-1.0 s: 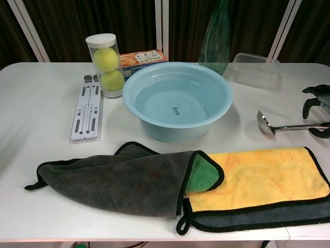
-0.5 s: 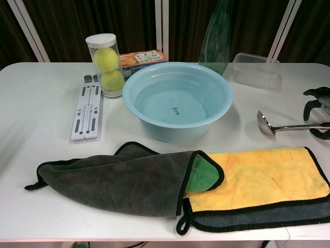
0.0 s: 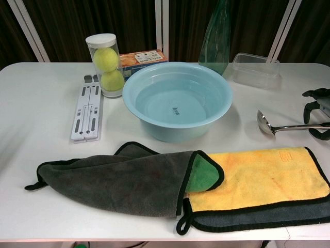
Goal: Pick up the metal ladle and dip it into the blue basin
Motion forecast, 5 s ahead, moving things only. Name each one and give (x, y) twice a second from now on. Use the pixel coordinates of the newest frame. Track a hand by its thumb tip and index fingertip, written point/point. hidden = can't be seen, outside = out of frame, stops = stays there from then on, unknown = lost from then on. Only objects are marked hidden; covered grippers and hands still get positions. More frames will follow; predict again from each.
metal ladle: (293, 127) (293, 127) (291, 125) (285, 120) (287, 102) (281, 73) (247, 52) (210, 57) (195, 75) (190, 90) (187, 98)
black five-fingered robot hand: (310, 130)/(307, 122) (310, 130)/(308, 124) (311, 127)/(308, 121) (311, 117)/(309, 111) (322, 99)/(320, 94) (321, 73)/(319, 67) (285, 52)/(283, 46) (242, 55)/(241, 48) (223, 70)/(222, 63) (216, 83)/(213, 75) (213, 90)/(211, 84)

